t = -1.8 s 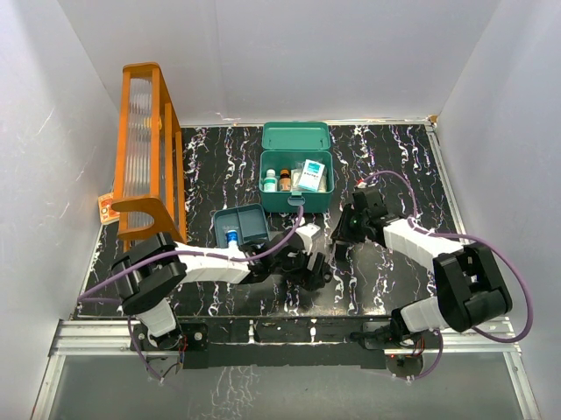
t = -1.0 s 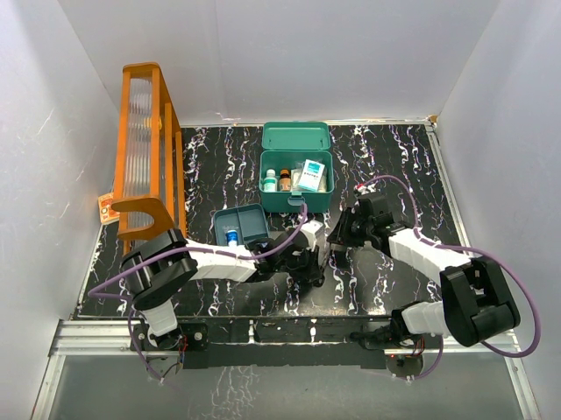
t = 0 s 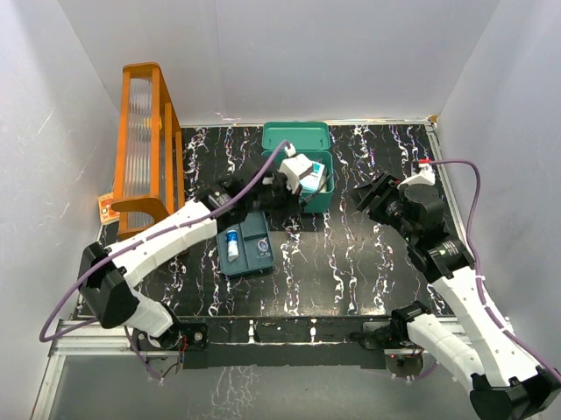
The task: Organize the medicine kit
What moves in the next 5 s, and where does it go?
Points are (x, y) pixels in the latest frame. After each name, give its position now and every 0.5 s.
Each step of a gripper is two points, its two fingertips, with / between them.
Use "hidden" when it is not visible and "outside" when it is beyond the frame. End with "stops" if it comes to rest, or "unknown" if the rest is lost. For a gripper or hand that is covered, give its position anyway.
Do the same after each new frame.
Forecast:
black-handled scissors: (312, 195) (296, 176) (294, 185) (295, 185) hidden hidden hidden hidden hidden hidden hidden
green medicine box: (296, 169) (296, 169) (296, 169) (296, 169) (296, 169) (297, 170) (297, 170) (297, 170) (296, 170) (296, 176) (299, 189)
robot's left gripper: (299, 208)/(301, 209) (283, 176)/(284, 178) (279, 183)/(280, 185) (280, 184)/(279, 186) (280, 191)/(280, 197) (284, 184)/(284, 195) (274, 153)/(282, 176) (252, 166)/(275, 172) (255, 181)/(264, 182) (260, 194)/(265, 194) (258, 207)/(263, 207)
robot's right gripper: (350, 191)/(365, 199) (347, 196)/(363, 205) (343, 195)/(359, 203) (338, 194)/(354, 202) (335, 195)/(351, 203) (334, 196)/(350, 203) (334, 196)/(351, 203) (330, 183)/(346, 188) (331, 180)/(336, 181) (332, 191)/(335, 192) (335, 210)/(338, 211)

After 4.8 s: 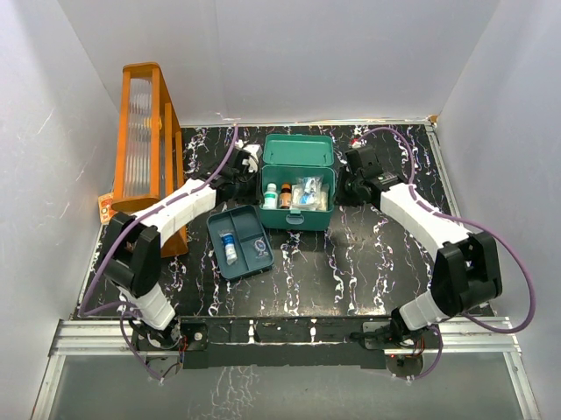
blue divided tray: (240, 242) (238, 243) (238, 243) (238, 243) (238, 243) (238, 243) (238, 243) (222, 240) (220, 220) (251, 184) (304, 157)
robot's left gripper: (258, 201)/(263, 202) (255, 210)/(264, 211) (227, 174)/(246, 176) (174, 135)/(201, 134) (157, 138)/(186, 133) (154, 139)/(184, 133) (157, 139)/(187, 134) (153, 137)/(183, 132) (142, 132)/(173, 126) (144, 132)/(175, 125) (184, 154)/(212, 149)
robot's right gripper: (333, 201)/(336, 202) (335, 212)/(343, 214) (304, 194)/(316, 195) (238, 238)/(248, 235) (231, 249)/(237, 246) (235, 247)/(242, 245) (240, 250)/(244, 248) (225, 246)/(226, 245) (223, 227)/(224, 226) (256, 187)/(258, 186) (309, 163)/(310, 162)

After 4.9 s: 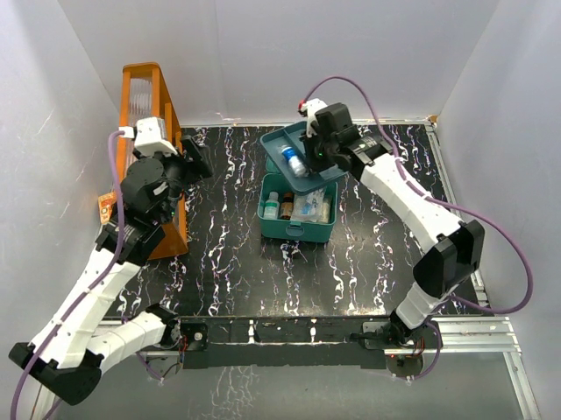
blue divided tray: (303, 157) (308, 157) (303, 172) (300, 189) (298, 193) (298, 196) stops
robot's left gripper: (179, 150)/(206, 145) (208, 169)/(238, 167) (219, 172)/(250, 174) (226, 175)/(255, 177) (231, 179)/(260, 179) (232, 182)/(260, 182) (233, 186)/(261, 185) (234, 186)/(262, 185) (235, 186)/(263, 186) (234, 186)/(262, 185) (233, 180)/(262, 179)
robot's right gripper: (305, 164)/(306, 163) (315, 160)/(317, 159) (308, 179)/(309, 178) (309, 193)/(309, 191) (306, 196)/(306, 194) (306, 198)/(307, 197) (306, 198)/(306, 196) (304, 201)/(304, 199) (303, 203)/(303, 201) (310, 205)/(313, 192) (324, 171)/(337, 163)

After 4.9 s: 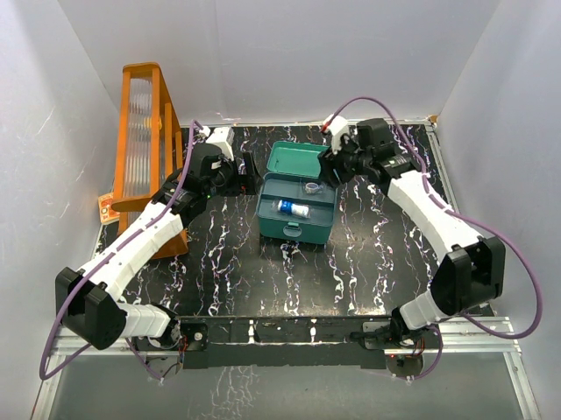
green medicine box: (299, 193) (299, 193) (299, 193) (297, 191) (295, 189) (295, 183) (295, 182) (294, 183) (294, 189) stops
robot's left gripper: (234, 180)/(263, 180) (232, 183)/(262, 180) (231, 198)/(260, 194) (228, 200)/(256, 195) (226, 201)/(255, 195) (225, 195)/(254, 189) (220, 181)/(249, 174) (216, 152)/(247, 146) (224, 138)/(255, 134) (227, 150)/(256, 146) (227, 174)/(255, 170)
robot's right gripper: (320, 176)/(331, 166) (348, 157)/(364, 164) (337, 162)/(348, 174) (324, 160)/(330, 167) (321, 159)/(325, 163) (325, 152)/(330, 155) (325, 150)/(331, 150) (326, 153)/(333, 151) (324, 157)/(332, 152) (328, 142)/(342, 147) (313, 144)/(325, 157)

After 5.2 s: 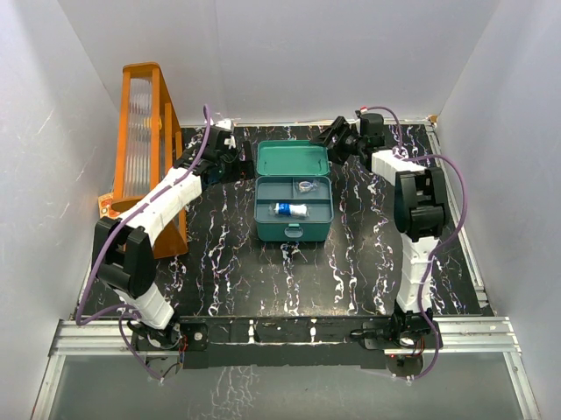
green medicine box: (293, 192) (291, 187) (290, 186) (290, 189) (289, 199) (287, 209) (285, 217) (285, 217) (282, 212) (279, 206) (279, 203)
robot's left gripper: (226, 177)/(254, 172) (225, 175)/(253, 171) (216, 153)/(245, 147) (220, 136)/(249, 130) (227, 141)/(256, 135) (230, 150)/(258, 145) (233, 181)/(260, 178) (235, 210)/(259, 207) (242, 213)/(258, 212) (241, 214)/(250, 211) (239, 212)/(255, 206)
robot's right gripper: (310, 142)/(320, 154) (311, 137)/(319, 143) (312, 138)/(321, 140) (314, 149)/(325, 145) (311, 168)/(322, 159) (309, 193)/(320, 179) (316, 196)/(334, 190) (317, 211)/(331, 219) (312, 209)/(320, 213) (306, 192)/(314, 195) (306, 179)/(316, 182)

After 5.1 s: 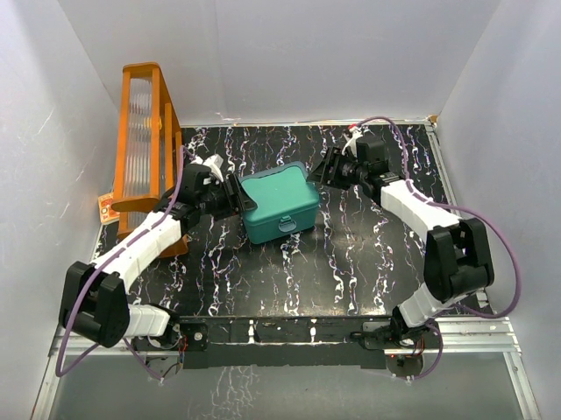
green medicine box: (280, 202) (279, 202) (278, 202) (280, 207) (282, 213) (284, 219) (286, 221) stops
robot's left gripper: (238, 211)/(254, 205) (219, 190)/(247, 190) (247, 170)/(272, 177) (252, 185)/(272, 190) (253, 207)/(270, 206) (254, 214)/(271, 211) stops
robot's right gripper: (309, 177)/(320, 180) (322, 192)/(335, 196) (320, 219)/(333, 225) (314, 214)/(326, 223) (312, 212)/(323, 226) (299, 217)/(311, 233) (303, 213)/(319, 229) (308, 216)/(324, 229) (306, 211)/(327, 225) (308, 209)/(327, 223) (305, 217)/(322, 230)

